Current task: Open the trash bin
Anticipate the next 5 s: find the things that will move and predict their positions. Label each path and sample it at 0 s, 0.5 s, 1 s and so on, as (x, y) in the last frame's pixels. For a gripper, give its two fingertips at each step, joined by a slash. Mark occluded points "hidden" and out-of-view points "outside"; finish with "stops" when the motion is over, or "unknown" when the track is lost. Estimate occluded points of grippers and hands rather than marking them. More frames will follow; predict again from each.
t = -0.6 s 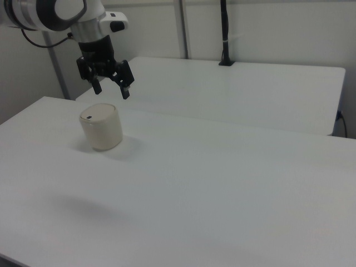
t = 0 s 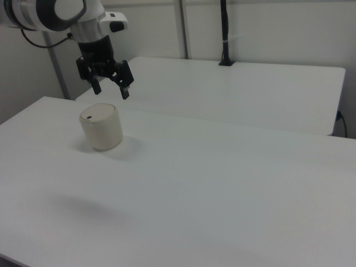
cream trash bin lid: (98, 112) (98, 112) (98, 112) (98, 112) (98, 112) (98, 112) (98, 112) (99, 109) (101, 101) (102, 95) (102, 95)
gripper: (126, 97)/(100, 93) (126, 98)/(100, 94) (127, 98)/(100, 95) (115, 101)/(94, 97) (100, 97)/(98, 95) (95, 102)/(95, 102) (94, 111)/(94, 111) (89, 115)/(89, 115) (92, 109)/(92, 109) (88, 88)/(88, 88) (83, 86)/(79, 84)

